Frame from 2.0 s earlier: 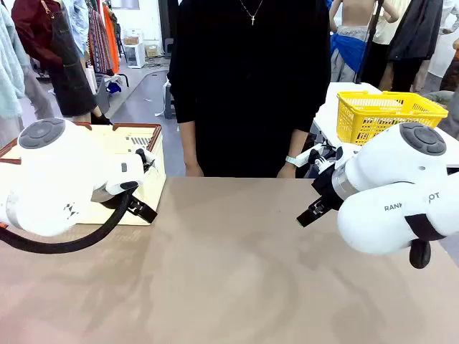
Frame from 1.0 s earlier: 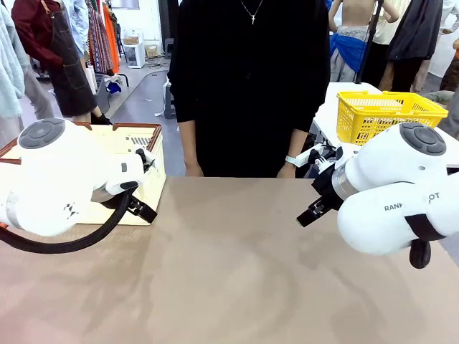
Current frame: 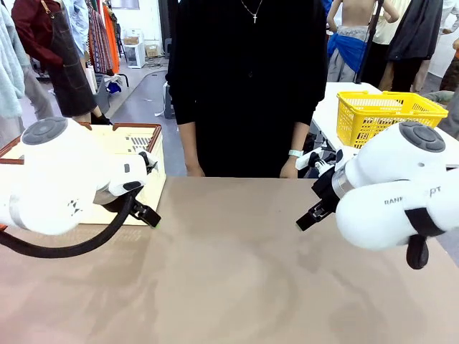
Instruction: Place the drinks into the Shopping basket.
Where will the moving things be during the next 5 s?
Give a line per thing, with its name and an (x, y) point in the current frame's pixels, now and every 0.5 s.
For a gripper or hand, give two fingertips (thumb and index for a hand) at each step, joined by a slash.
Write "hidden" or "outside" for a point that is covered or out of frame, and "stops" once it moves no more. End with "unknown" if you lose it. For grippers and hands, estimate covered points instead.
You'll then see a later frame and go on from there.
blue drink can: hidden hidden hidden (367, 111) (327, 117) (238, 157) (204, 194) (199, 198) (194, 201) (191, 204) (191, 204)
hand on the left: (206, 188)/(200, 199) (207, 188)/(202, 199) (209, 189)/(203, 200) (216, 184)/(211, 194) (244, 157)/(242, 165) (242, 149)/(243, 159) (215, 193)/(199, 192) (200, 189)/(188, 193) (185, 186)/(177, 194) (175, 183)/(169, 195) (176, 183)/(169, 194)
hand on the right: (280, 181)/(284, 191) (320, 154)/(327, 160) (361, 127)/(370, 129) (361, 105)/(373, 99) (320, 103)/(336, 104) (251, 139)/(261, 156) (282, 179)/(287, 188) (275, 180)/(280, 190) (267, 181)/(272, 192) (262, 182)/(267, 193) (269, 179)/(275, 187)
robot's left gripper: (155, 225)/(130, 212) (149, 193)/(130, 197) outside outside outside outside outside outside outside (114, 160)/(81, 170) (166, 180)/(130, 177)
robot's right gripper: (323, 212)/(300, 227) (355, 206)/(340, 193) outside outside outside stops

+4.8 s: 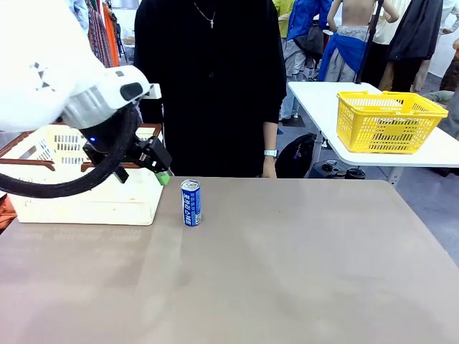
blue drink can: (191, 204) (191, 204) (191, 204) (191, 204) (191, 204) (191, 204) (191, 204) (190, 193) (129, 137) (79, 120) (74, 144)
blue drink can: hidden hidden hidden hidden (384, 100) (357, 82) (324, 158) (379, 233) (386, 240) (392, 244) (396, 246)
hand on the left: (174, 183)/(167, 194) (179, 182)/(173, 193) (196, 182)/(190, 193) (213, 182)/(207, 193) (210, 186)/(204, 198) outside outside outside (207, 176)/(201, 178) stops
hand on the right: (263, 182)/(268, 193) (278, 176)/(285, 178) (327, 148)/(336, 150) (376, 120)/(387, 123) (384, 93)/(394, 82) (364, 67)/(373, 81) (316, 159)/(331, 165) (366, 230)/(393, 244) (365, 237)/(401, 257) (365, 241)/(408, 263) (364, 241)/(411, 264)
robot's left gripper: (162, 179)/(126, 177) (165, 179)/(129, 176) (201, 169)/(167, 165) (212, 170)/(181, 171) (207, 186)/(177, 186) (208, 194)/(179, 193) (199, 198)/(180, 197) (199, 190)/(181, 189) (154, 127)/(132, 124) (75, 109)/(53, 109) (85, 142)/(66, 144)

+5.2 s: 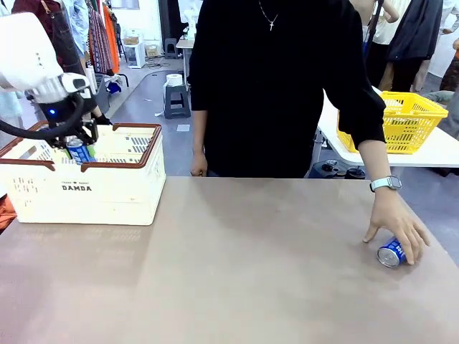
blue drink can: (82, 158) (85, 167) (90, 178) stops
blue drink can: (397, 247) (400, 249) (391, 242) (384, 239) (385, 239) (389, 241) (391, 242) stops
hand on the left: (205, 175)/(199, 177) (205, 175)/(199, 177) (205, 175)/(199, 177) (205, 175)/(199, 177) (204, 175)/(198, 177) (204, 175)/(198, 177) (204, 175)/(198, 177) (204, 175)/(198, 177) (203, 175)/(197, 177) (198, 178)/(192, 183) (191, 182)/(184, 192)
hand on the right: (364, 241)/(412, 264) (364, 241)/(415, 262) (364, 240)/(412, 260) (365, 239)/(394, 256) (361, 239)/(399, 260) (361, 239)/(402, 260) (361, 239)/(405, 260) (361, 239)/(408, 259) (361, 239)/(407, 258) (335, 209)/(366, 222) (291, 161)/(298, 166)
robot's left gripper: (92, 154)/(74, 156) (94, 162)/(76, 164) (96, 164)/(73, 165) (97, 143)/(66, 147) (85, 136)/(57, 158) (1, 192)/(5, 224) (15, 187)/(13, 217) stops

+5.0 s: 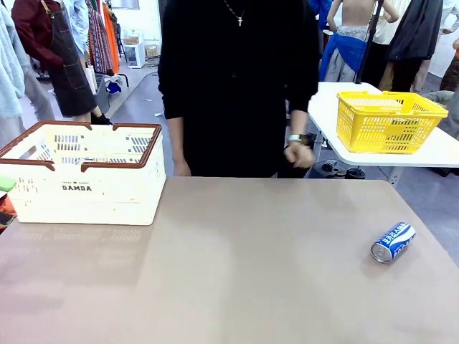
green drink can: hidden hidden hidden hidden hidden (409, 78) (305, 131) (232, 189) (174, 246) (149, 273) (149, 273)
hand on the left: (191, 182)/(184, 192) outside outside outside outside (225, 175)/(220, 182) (252, 141)/(255, 148) (215, 179)/(209, 186) (162, 236)/(141, 244) (146, 264)/(128, 277) (148, 263)/(132, 281)
hand on the right: (291, 161)/(298, 166) (268, 177)/(274, 186) (282, 175)/(287, 180) (316, 151)/(322, 150) (357, 116)/(366, 109) (398, 82)/(409, 68) (303, 119)/(319, 121) (281, 151)/(294, 156) (287, 177)/(293, 180) (288, 173)/(293, 174) (286, 177)/(292, 180)
robot's right gripper: outside outside (440, 233)/(403, 215) (435, 235)/(398, 220) (424, 220)/(405, 223) (408, 202)/(415, 224) (401, 204)/(413, 228) (401, 204)/(421, 231) (390, 224)/(420, 249) (380, 235)/(409, 258) (382, 239)/(408, 261)

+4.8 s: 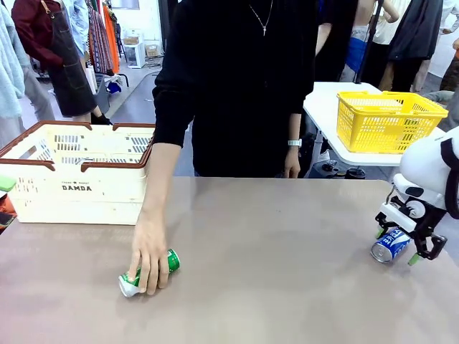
blue drink can: (393, 242) (397, 244) (403, 243) (423, 230) (425, 227) (390, 220) (272, 210) (230, 235) (227, 245) (227, 248) (221, 247)
hand on the left: (147, 264)/(131, 280) (148, 262)/(134, 283) (150, 260)/(136, 279) (204, 179)/(193, 190) (193, 171)/(186, 179) outside outside outside (188, 183)/(181, 195) (224, 185)/(217, 197) (229, 186)/(222, 198)
hand on the right: (286, 177)/(293, 180) (285, 176)/(291, 180) (284, 176)/(290, 180) (282, 180)/(287, 188) (266, 182)/(272, 192) (257, 178)/(263, 187) outside outside outside (316, 136)/(326, 142) outside
robot's right gripper: (381, 237)/(409, 261) (383, 244)/(401, 260) (386, 248)/(401, 260) (400, 231)/(410, 243) (406, 233)/(410, 241) (387, 231)/(387, 238) (260, 206)/(248, 205) (223, 238)/(208, 239) (228, 245)/(212, 245) (229, 250)/(214, 249) (231, 248)/(208, 246)

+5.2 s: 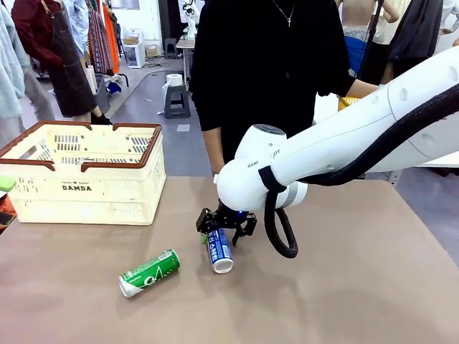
green drink can: hidden hidden hidden (349, 100) (269, 132) (239, 135) (251, 154) (280, 192) (330, 257) stops
hand on the left: (231, 187)/(224, 199) (224, 184)/(218, 196) (217, 180)/(211, 191) (223, 166)/(221, 175) (235, 143)/(238, 155) (236, 126)/(245, 141) (248, 144)/(257, 163) (280, 179)/(287, 204) (326, 237)/(336, 272) (323, 241)/(326, 279) (230, 183)/(225, 194)
hand on the right: outside outside (402, 86)/(415, 79) (344, 91)/(361, 86) (264, 120)/(278, 127) (241, 126)/(247, 137) (266, 147)/(270, 165) (297, 179)/(303, 187) (296, 177)/(302, 180) (296, 177)/(302, 180) (283, 182)/(288, 191)
robot's left gripper: (14, 188)/(11, 218) (14, 188)/(11, 218) (14, 188)/(11, 218) (14, 188)/(11, 218) (14, 188)/(11, 218) (20, 179)/(11, 211) (168, 170)/(126, 186) (197, 186)/(160, 192) (129, 132)/(99, 160) (0, 197)/outside (69, 195)/(45, 223)
robot's right gripper: (234, 244)/(205, 241) (243, 227)/(212, 223) (344, 219)/(318, 202) (415, 232)/(410, 199) (407, 231)/(407, 198) stops

